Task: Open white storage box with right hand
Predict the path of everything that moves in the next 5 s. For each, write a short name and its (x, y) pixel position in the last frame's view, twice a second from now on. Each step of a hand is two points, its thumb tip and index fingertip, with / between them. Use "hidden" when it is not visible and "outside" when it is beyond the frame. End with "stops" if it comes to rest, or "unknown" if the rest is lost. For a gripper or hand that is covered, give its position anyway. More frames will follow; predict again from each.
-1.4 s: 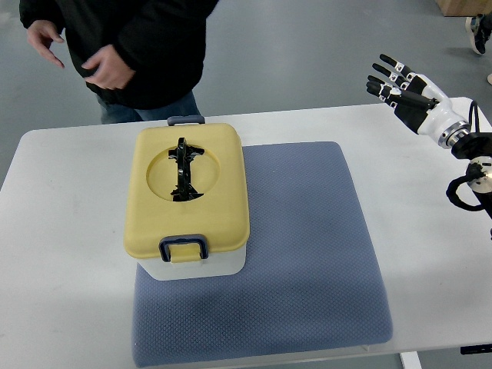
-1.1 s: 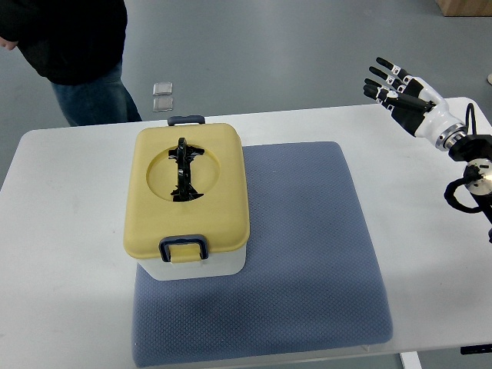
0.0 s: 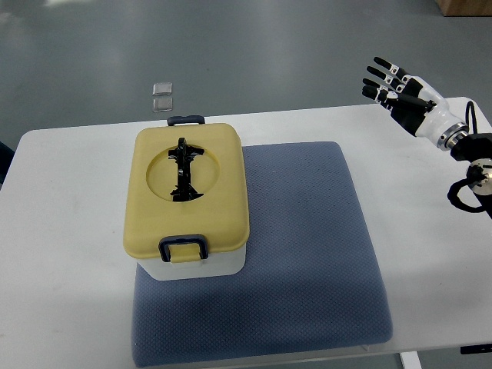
white and black robot hand: (376, 95)/(374, 58) (343, 96)/(342, 56) (309, 97)/(310, 53) (270, 104)/(261, 50) (232, 124)/(191, 62) (213, 144)/(143, 101) (205, 156)/(130, 138) (205, 165)/(145, 158) (205, 174)/(159, 178) (197, 164)/(170, 169) (192, 152)/(172, 158)

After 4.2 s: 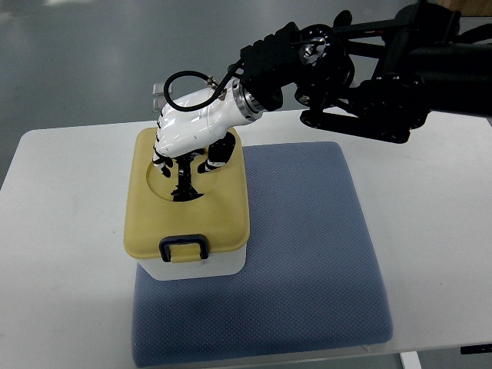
yellow box lid: (187, 190) (183, 188) (178, 186) (216, 173) (262, 158) (307, 144) (323, 158) (322, 173) (315, 184) (312, 191) (308, 199)
white and black robot hand: (199, 171)/(168, 176) (195, 159)/(171, 164) (191, 147)/(173, 153) (232, 135)/(218, 138) (283, 124)/(270, 124) (333, 113)/(321, 111) (350, 131)/(336, 130) (344, 147)/(329, 145) (326, 123)/(315, 118) (307, 77)/(301, 68) (287, 30)/(288, 18)

